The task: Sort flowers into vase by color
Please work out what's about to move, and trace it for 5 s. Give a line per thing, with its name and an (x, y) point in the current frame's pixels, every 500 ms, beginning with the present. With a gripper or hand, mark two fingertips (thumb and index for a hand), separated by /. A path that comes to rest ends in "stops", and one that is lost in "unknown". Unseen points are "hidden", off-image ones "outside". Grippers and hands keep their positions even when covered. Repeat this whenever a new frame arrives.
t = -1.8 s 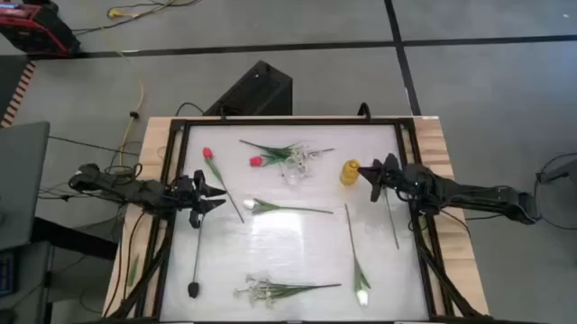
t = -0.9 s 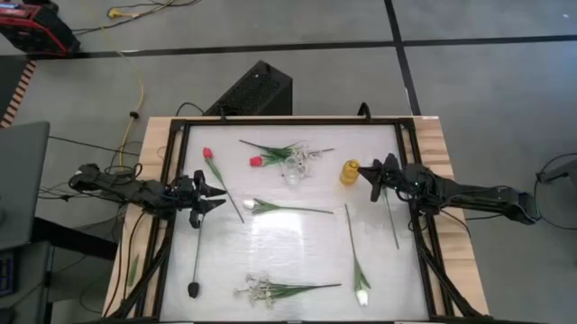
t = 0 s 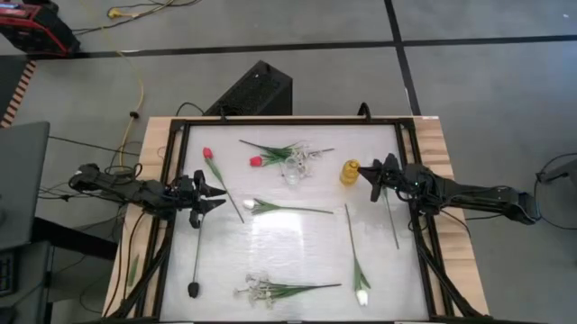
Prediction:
black tulip with leaves: (386, 198) (386, 198) (386, 198) (386, 198) (386, 198) (386, 198) (386, 198) (380, 176) (373, 148) (367, 121) (359, 118)
robot's left gripper: (226, 194)/(226, 201) (226, 192)/(226, 199) (226, 189)/(226, 195) (223, 182)/(224, 190) (233, 179)/(235, 187) (238, 184)/(239, 192) stops
robot's right gripper: (357, 170)/(358, 169) (357, 170)/(358, 169) (357, 169)/(358, 168) (363, 170)/(363, 169) (378, 208)/(380, 207) (382, 205)/(390, 200) (384, 206)/(393, 201) (387, 196)/(387, 195) (369, 146)/(370, 146) (362, 124)/(363, 124) (355, 130)/(355, 129)

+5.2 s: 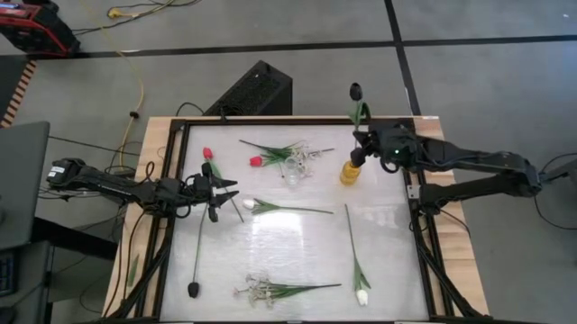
black tulip with leaves: (356, 120) (350, 143) (345, 147) stops
red tulip: (221, 181) (221, 181) (221, 181) (221, 181) (221, 181) (221, 181) (221, 181) (221, 181) (221, 181) (220, 185) (234, 175)
white tulip: (283, 208) (283, 208) (283, 208) (283, 208) (283, 208) (283, 208) (283, 208) (283, 208) (283, 208) (285, 206) (295, 197)
robot's left gripper: (238, 183)/(239, 191) (238, 184)/(239, 191) (238, 184)/(239, 191) (238, 184)/(239, 191) (237, 182)/(239, 189) (237, 182)/(239, 189) (230, 168)/(234, 174) (210, 154)/(216, 158) stops
robot's right gripper: (353, 133)/(353, 132) (348, 152)/(350, 151) (347, 164)/(353, 157) (348, 180)/(353, 170) (328, 225)/(329, 213) (297, 245)/(294, 232) (250, 215)/(252, 204) (224, 203)/(229, 194) (226, 201)/(231, 193) (236, 200)/(236, 200) (245, 179)/(245, 179)

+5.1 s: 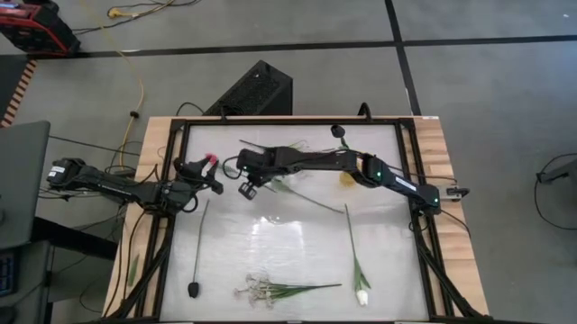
red tulip: (238, 172) (260, 200) (267, 214) (268, 214) (269, 212) (277, 206) (307, 189) (351, 154) (373, 125) (380, 107) (363, 112)
robot's right gripper: (251, 180)/(251, 180) (280, 215)/(280, 215) (284, 223)/(285, 220) (275, 221)/(276, 214) (274, 222)/(278, 212) (284, 210)/(285, 210) (312, 202)/(312, 202) (355, 166)/(355, 166) (371, 131)/(371, 131) (371, 123)/(371, 123) (358, 129)/(358, 129)

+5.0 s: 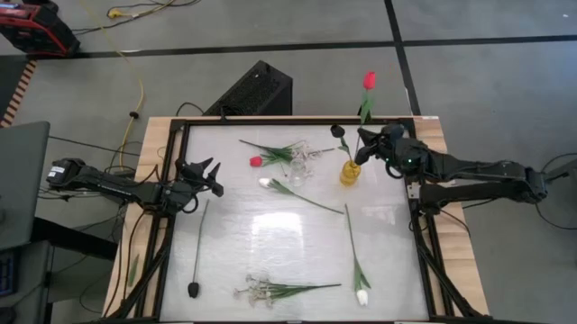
red tulip: (363, 112) (364, 118) (361, 126) (358, 133) (355, 141) stops
robot's left gripper: (214, 158)/(220, 162) (215, 159)/(221, 163) (215, 159)/(221, 163) (215, 159)/(221, 163) (216, 159)/(222, 163) (226, 165)/(231, 170) (234, 175)/(237, 182) (233, 176)/(236, 183) (234, 186)/(236, 193) (206, 218)/(209, 224) (193, 244)/(198, 249)
robot's right gripper: (358, 129)/(358, 129) (360, 133)/(360, 133) (354, 142)/(359, 139) (360, 148)/(368, 142) (338, 176)/(341, 167) (306, 225)/(308, 213) (266, 256)/(267, 244) (229, 266)/(228, 255) (233, 253)/(231, 242) (288, 257)/(285, 246) (295, 262)/(291, 251)

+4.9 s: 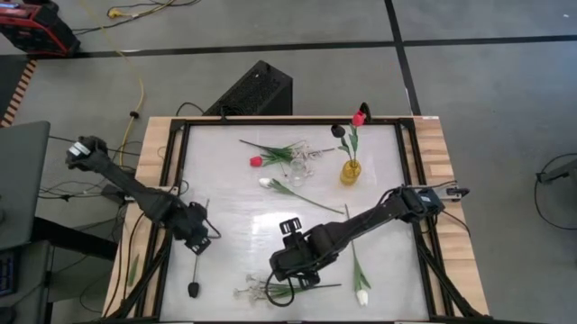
black tulip with bare stem: (197, 253) (197, 253) (227, 261) (241, 265) (234, 263) (234, 259) (233, 254) (241, 251) (248, 250) stops
robot's left gripper: (192, 238)/(197, 243) (196, 254)/(202, 258) (215, 255)/(215, 255) (240, 251)/(240, 251) (220, 254)/(219, 260) (222, 255)/(220, 265) (218, 257)/(217, 259) (230, 250)/(230, 250) (236, 254)/(236, 254) stops
robot's right gripper: (293, 259)/(289, 248) (305, 271)/(300, 260) (314, 288)/(309, 276) (275, 287)/(272, 275) (263, 281)/(261, 268) (263, 278)/(262, 266) (268, 276)/(266, 264) (269, 268)/(267, 257) (268, 254)/(266, 243) (274, 249)/(273, 242) (278, 251)/(278, 251)

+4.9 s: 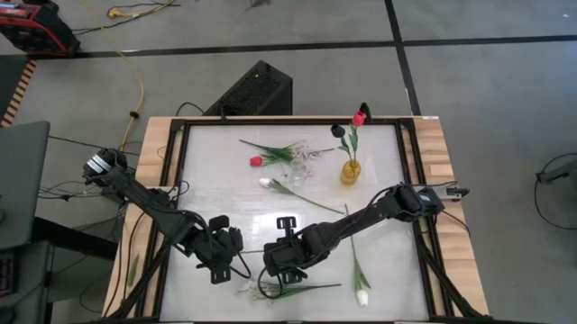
black tulip with bare stem: (249, 252) (253, 262) (272, 273) (309, 232) (338, 191) (357, 150) (359, 136) (352, 140) (350, 147) stops
human hand: outside outside outside outside outside outside outside outside outside (215, 49)/(212, 53) (224, 60)/(219, 65)
robot's left gripper: (237, 253)/(237, 254) (237, 250)/(237, 258) (247, 227)/(248, 238) (264, 220)/(263, 231) (265, 211)/(265, 221) (266, 206)/(266, 216) (267, 200)/(268, 210) (266, 201)/(267, 211) (265, 204)/(266, 213) (265, 202)/(266, 211) (267, 192)/(269, 201)
robot's right gripper: (278, 250)/(278, 250) (283, 255)/(283, 255) (296, 264)/(296, 263) (317, 241)/(317, 240) (333, 177)/(333, 177) (356, 147)/(356, 147) (353, 147)/(353, 147) (350, 150)/(350, 148) (349, 151)/(352, 146) (347, 154)/(350, 147) (328, 165)/(330, 159)

